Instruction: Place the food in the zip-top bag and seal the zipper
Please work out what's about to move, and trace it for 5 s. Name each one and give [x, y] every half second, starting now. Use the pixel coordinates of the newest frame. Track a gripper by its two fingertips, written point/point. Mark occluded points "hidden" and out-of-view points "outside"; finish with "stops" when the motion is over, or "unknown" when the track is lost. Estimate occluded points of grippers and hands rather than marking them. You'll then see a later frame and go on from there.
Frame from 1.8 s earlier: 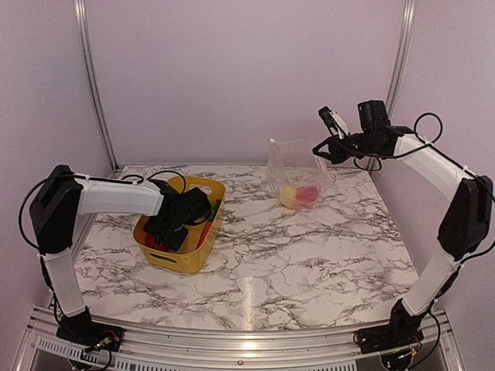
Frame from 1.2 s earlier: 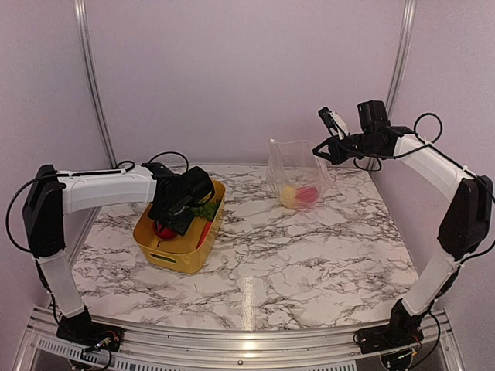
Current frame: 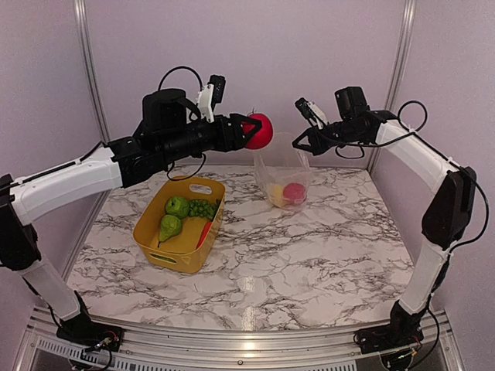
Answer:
clear zip-top bag: [283, 171] [280, 174] [281, 175] [282, 176] [288, 173] [315, 170] [320, 177] [319, 180] [316, 180] [312, 182] [312, 183]
red apple: [255, 131] [293, 154] [286, 159] [280, 173] [278, 192] [310, 190] [320, 192] [319, 194] [317, 195] stops
pinkish-red round fruit: [294, 193] [285, 196] [286, 196] [287, 197] [290, 198] [324, 193] [338, 194] [336, 195] [335, 197] stops
yellow lemon: [277, 195] [268, 197] [268, 198] [269, 196] [270, 192] [307, 184] [323, 183] [322, 183] [318, 184] [312, 187] [312, 187]
robot's left gripper: [243, 125]/[260, 125] [279, 148]/[298, 149] [269, 158]/[290, 159] [265, 156]/[291, 156] [270, 151]/[296, 154] [223, 148]/[259, 142] [219, 111]/[246, 79] [229, 120]/[258, 96] [170, 174]/[203, 177] [166, 178]/[191, 185] [165, 201]/[188, 214]
robot's right gripper: [293, 145]/[293, 145] [292, 146]/[292, 146] [292, 149]/[292, 149] [292, 148]/[292, 148] [299, 146]/[299, 146] [330, 131]/[330, 131] [317, 155]/[317, 155] [310, 158]/[310, 158] [310, 156]/[310, 156] [314, 160]/[314, 160] [314, 162]/[314, 162]

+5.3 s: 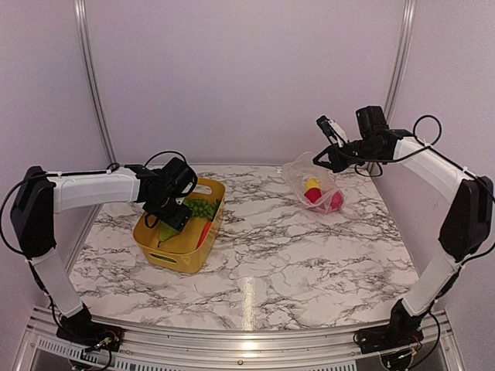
clear zip-top bag: [312, 183] [312, 183] [312, 183] [312, 183] [306, 183] [299, 184] [293, 186] [288, 189] [286, 194] stops
red apple: [315, 198] [315, 198] [315, 198] [315, 198] [309, 200] [301, 202] [291, 204] [283, 207] [277, 214] [282, 215] [282, 217]
green pear: [170, 228] [170, 228] [170, 228] [171, 222] [189, 207] [219, 191] [252, 176] [275, 168] [279, 172] hidden [279, 195]
green apple: [177, 207] hidden hidden hidden [170, 223] [174, 222] [179, 220] [182, 219] hidden hidden [183, 220]
pinkish-red round fruit: [333, 200] [333, 200] [333, 200] [333, 200] [327, 203] [319, 206] [310, 209] [302, 214] [297, 221] [302, 226] [302, 226]
yellow lemon: [312, 187] [312, 187] [312, 187] [312, 187] [309, 189] [302, 192] [293, 195] [288, 199] [290, 206] [295, 208] [295, 208]
robot's left gripper: [165, 212]/[184, 223] [161, 218]/[183, 232] [160, 218]/[180, 231] [163, 215]/[180, 226] [179, 192]/[200, 201] [212, 172]/[232, 179] [252, 155]/[271, 162] [261, 152]/[281, 160] [267, 166]/[288, 177] [263, 155]/[296, 170] [230, 151]/[262, 160]
robot's right gripper: [314, 162]/[314, 162] [313, 162]/[313, 162] [313, 162]/[313, 162] [313, 162]/[313, 162] [307, 160]/[307, 160] [290, 162]/[290, 162] [283, 156]/[283, 156] [284, 154]/[284, 154] [286, 154]/[286, 154] [286, 156]/[286, 156] [286, 158]/[287, 158]

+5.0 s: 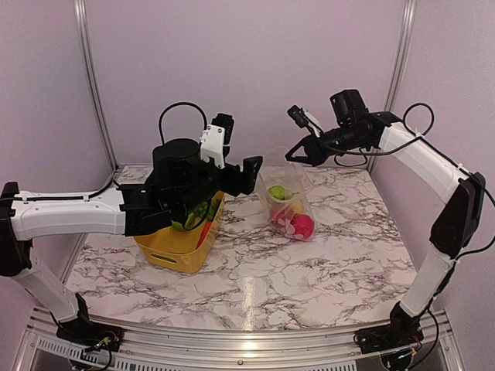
clear zip-top bag: [286, 194] [283, 199] [284, 201] stops
orange carrot: [205, 232] [205, 232] [205, 232] [205, 232] [204, 234] [203, 237] [203, 237] [203, 237] [202, 238] [201, 240] [200, 241]
robot's left gripper: [230, 151]/[262, 160] [201, 201]/[229, 213] [166, 199]/[188, 210] [163, 224]/[177, 242] [168, 242]/[179, 260] [167, 235]/[176, 251] [170, 228]/[180, 246] [163, 240]/[170, 259] [169, 236]/[175, 254] [170, 223]/[178, 243] [168, 245]/[172, 265]
robot's right gripper: [286, 158]/[287, 158] [287, 169]/[287, 169] [289, 168]/[289, 168] [290, 171]/[290, 171] [291, 173]/[291, 173] stops

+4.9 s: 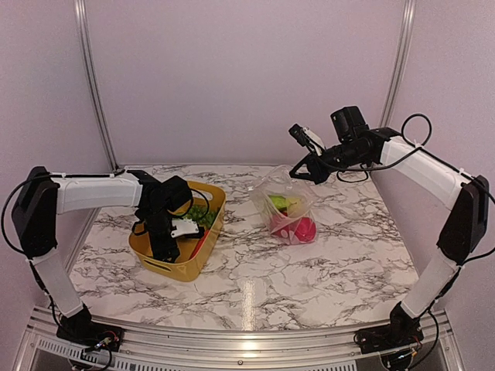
clear zip-top bag: [285, 204] [285, 205] [285, 205] [285, 205] [285, 205] [285, 204] [286, 199] [286, 194] stops
red apple: [282, 225] [282, 225] [282, 225] [282, 225] [282, 225] [282, 224] [282, 222] [283, 218] stops
green pear: [279, 204] [279, 204] [279, 204] [279, 204] [279, 204] [279, 204] [280, 201] [278, 198] [277, 197] stops
green apple: hidden hidden [180, 225] [180, 225] [180, 225] [179, 222] [179, 211] [209, 186] [250, 171] [278, 165] [275, 168]
robot's left gripper: [166, 244]/[171, 264] [170, 240]/[174, 259] [171, 209]/[179, 228] [176, 202]/[194, 219] [172, 209]/[190, 225] [172, 213]/[187, 228] [172, 203]/[188, 217] [191, 157]/[211, 165] [244, 150]/[261, 155] [264, 161]/[282, 165] [261, 165]/[281, 169]
robot's right gripper: [290, 175]/[290, 175] [292, 176]/[292, 176] [292, 176]/[292, 176] [292, 176]/[292, 176] [292, 176]/[292, 176] [292, 176]/[292, 176] [294, 168]/[294, 168] [297, 146]/[297, 146] [288, 154]/[288, 154] stops

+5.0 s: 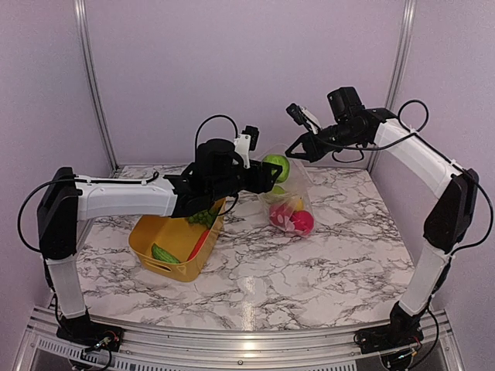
green apple: [275, 169] [275, 165] [271, 192] [270, 199] [269, 203] stops
robot's left gripper: [261, 166]/[281, 169] [260, 163]/[284, 164] [258, 166]/[285, 169] [250, 145]/[277, 152] [201, 172]/[225, 188] [164, 211]/[180, 232] [157, 235]/[167, 258] [161, 239]/[168, 262] [165, 203]/[179, 224] [158, 216]/[176, 224] [149, 245]/[168, 243]
robot's right gripper: [286, 154]/[286, 154] [286, 154]/[286, 154] [287, 154]/[287, 154] [289, 153]/[289, 153] [288, 160]/[288, 160] [290, 162]/[290, 162] stops

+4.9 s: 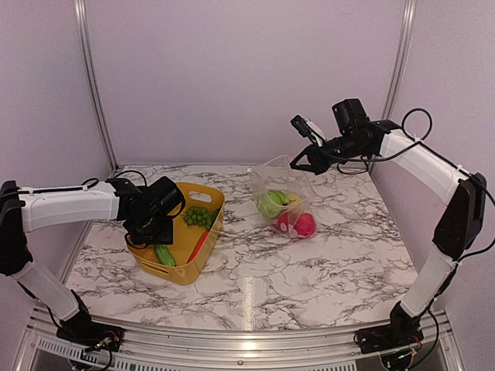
clear zip-top bag: [284, 196] [284, 196] [284, 196] [286, 196] [287, 196] [287, 196] [287, 196] [287, 196] [288, 195] [305, 171] [299, 183]
red apple: [285, 221] [285, 221] [285, 221] [288, 222] [289, 222] [289, 222] [289, 222] [289, 222] [289, 221] [297, 201] [298, 206]
green pear: [278, 199] [278, 199] [278, 199] [280, 200] [281, 200] [281, 200] [281, 200] [281, 200] [281, 199] [292, 180] [289, 187]
green apple: [269, 205] [269, 205] [269, 205] [271, 206] [272, 206] [272, 206] [272, 206] [272, 206] [273, 205] [288, 182] [283, 192]
green cucumber: [165, 254] [165, 254] [180, 244] [185, 244] [185, 246] [185, 246] [185, 246] [184, 246] [183, 245] [187, 212] [225, 199]
pinkish-red round fruit: [304, 224] [304, 224] [304, 224] [306, 223] [308, 223] [308, 223] [308, 223] [308, 223] [308, 222] [318, 207] [318, 209]
yellow lemon: [293, 202] [293, 202] [293, 202] [294, 202] [294, 202] [294, 202] [294, 202] [294, 202] [294, 201] [300, 191] [303, 192]
robot's left gripper: [148, 239]/[168, 238] [155, 254]/[173, 251] [171, 244]/[184, 243] [175, 215]/[204, 220] [151, 163]/[184, 168] [174, 204]/[192, 211] [180, 237]/[195, 242] [175, 243]/[190, 248] [177, 244]/[186, 248] [179, 214]/[190, 217] [208, 188]/[218, 190]
robot's right gripper: [292, 166]/[292, 166] [292, 166]/[292, 166] [292, 166]/[292, 166] [295, 166]/[295, 166] [295, 166]/[295, 166] [295, 166]/[295, 166] [295, 166]/[296, 166] [295, 166]/[296, 166] [297, 163]/[297, 163] [314, 134]/[314, 134] [293, 157]/[293, 157]

